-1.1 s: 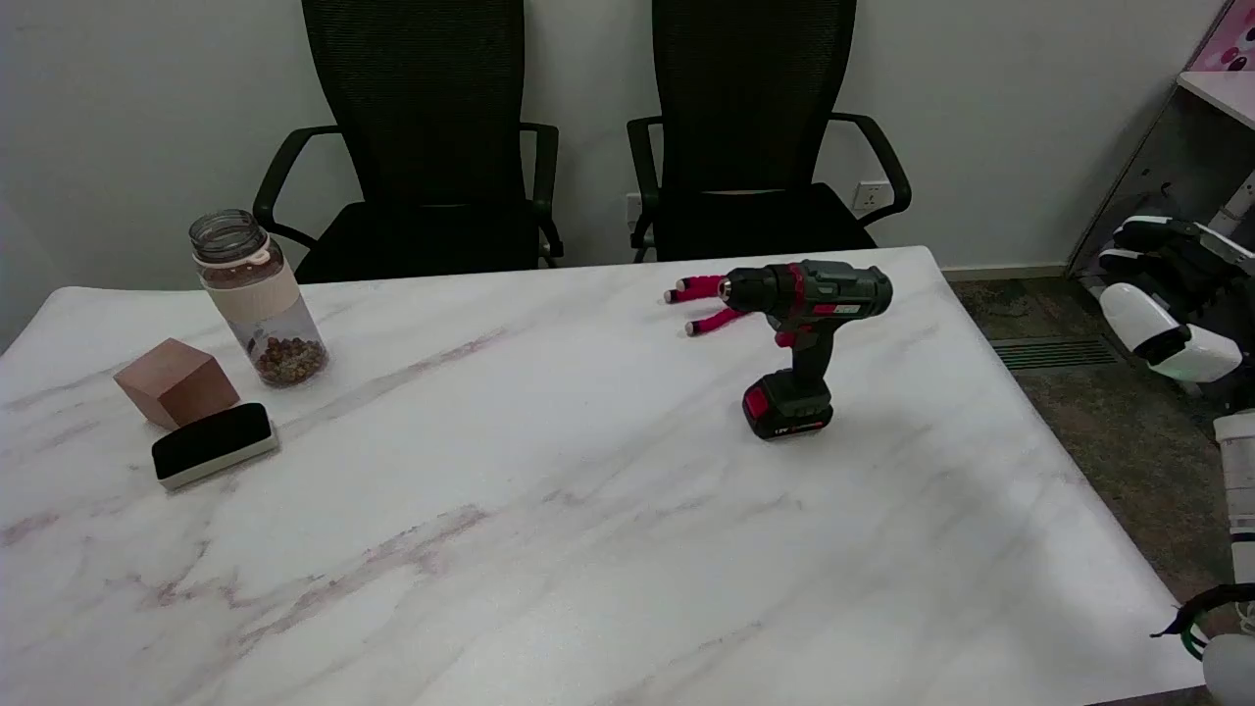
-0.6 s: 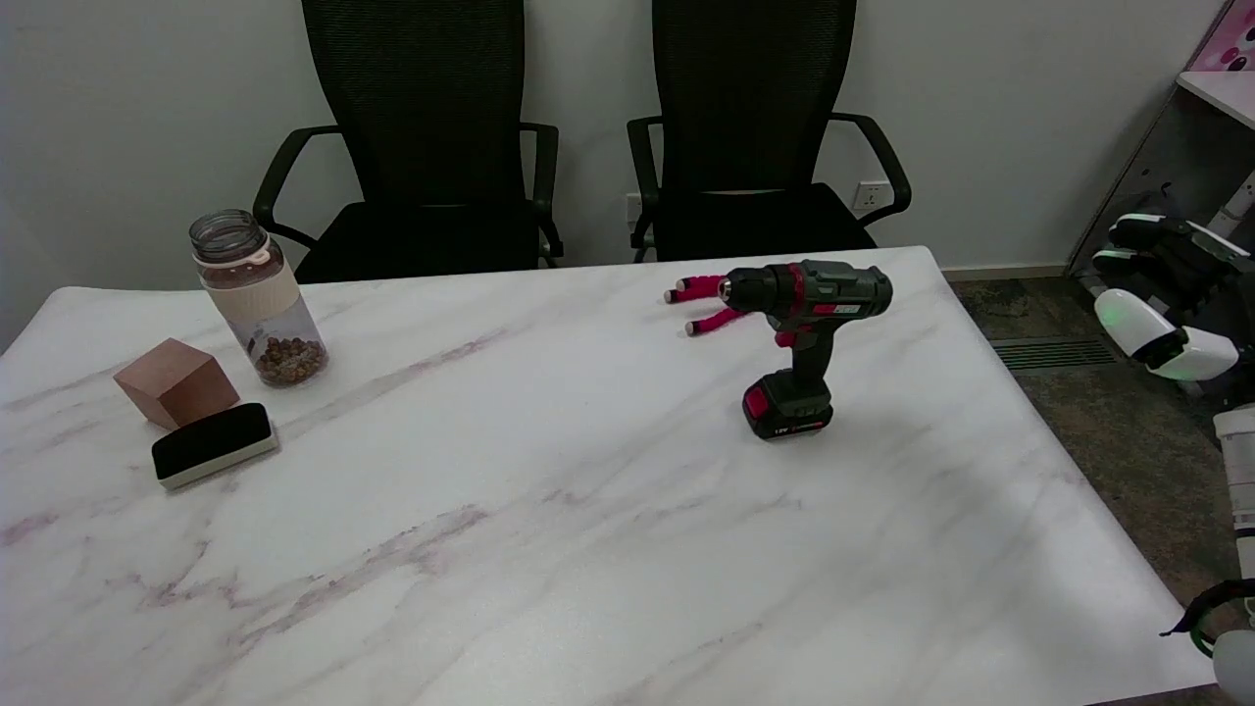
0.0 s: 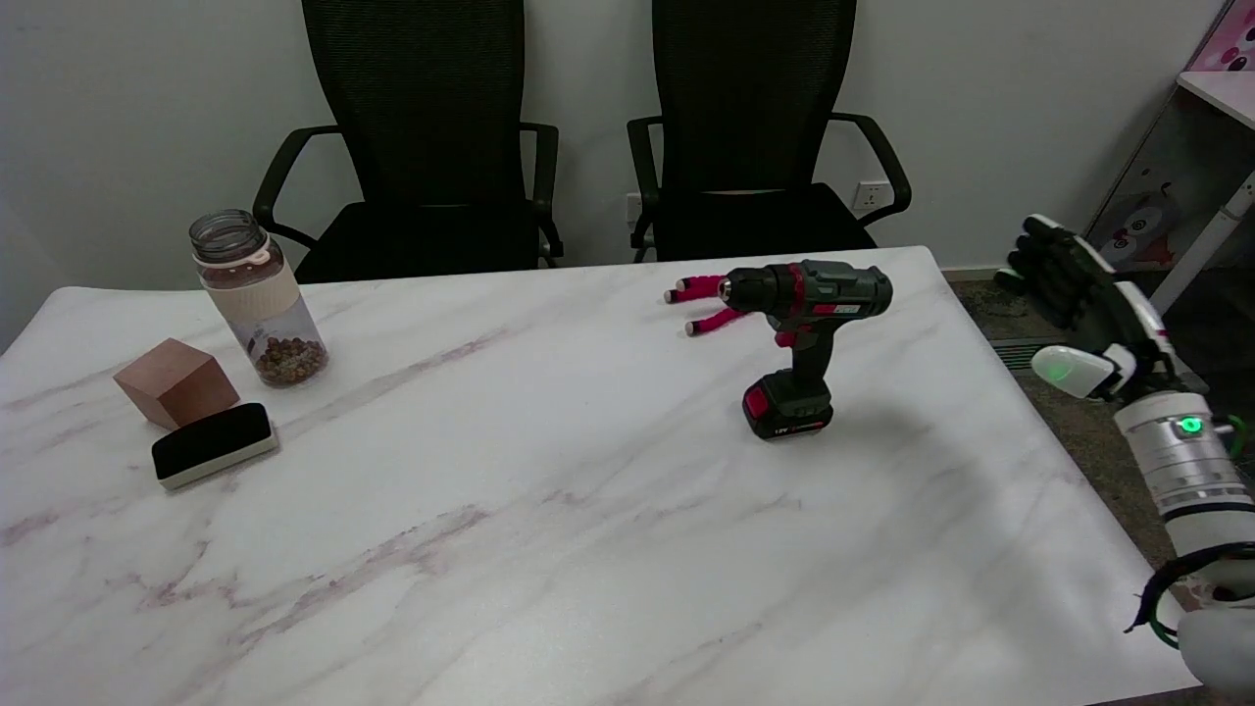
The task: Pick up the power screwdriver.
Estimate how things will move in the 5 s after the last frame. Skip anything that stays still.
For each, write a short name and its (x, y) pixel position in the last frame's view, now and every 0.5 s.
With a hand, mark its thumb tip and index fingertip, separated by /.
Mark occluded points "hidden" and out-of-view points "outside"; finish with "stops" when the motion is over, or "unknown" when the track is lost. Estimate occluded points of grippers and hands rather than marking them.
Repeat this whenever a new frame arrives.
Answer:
five-fingered robot hand: (1037, 363)/(1031, 222) (951, 364)/(926, 246) (882, 360)/(852, 263) (856, 362)/(829, 288) (842, 356)/(808, 299) (828, 351)/(786, 310) (810, 343)/(771, 319) (807, 338)/(769, 311) (813, 336)/(779, 282) (814, 336)/(782, 263) (811, 339)/(777, 258)

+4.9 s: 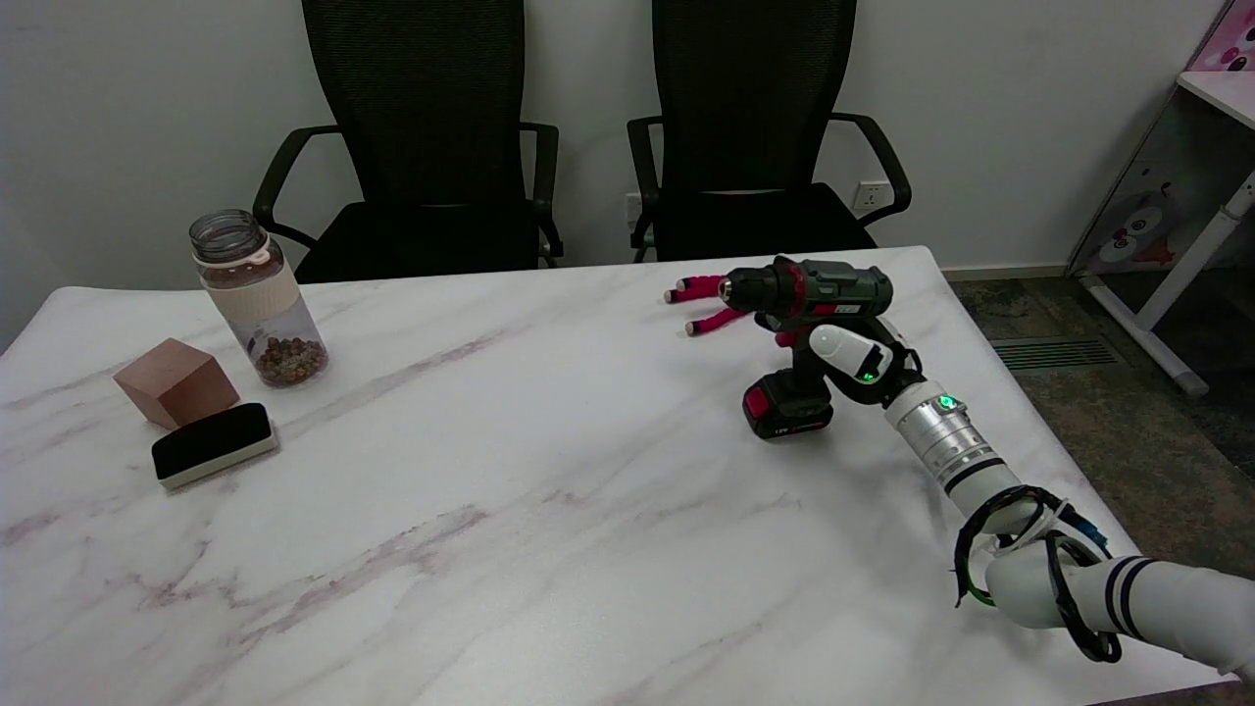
black and red power screwdriver: (806, 341) (804, 341) (806, 339) (808, 339) (808, 337) (802, 333) (793, 336) (784, 328) (780, 318) (778, 306) (769, 270)
five-fingered robot hand: (812, 337)/(778, 259) (810, 345)/(771, 255) (806, 345)/(769, 255) (802, 339)/(775, 265) (794, 326)/(757, 318) (782, 316)/(771, 306) (765, 322)/(758, 316) (749, 314)/(747, 306) (782, 335)/(743, 296) (722, 310)/(741, 286) (709, 271)/(732, 249)

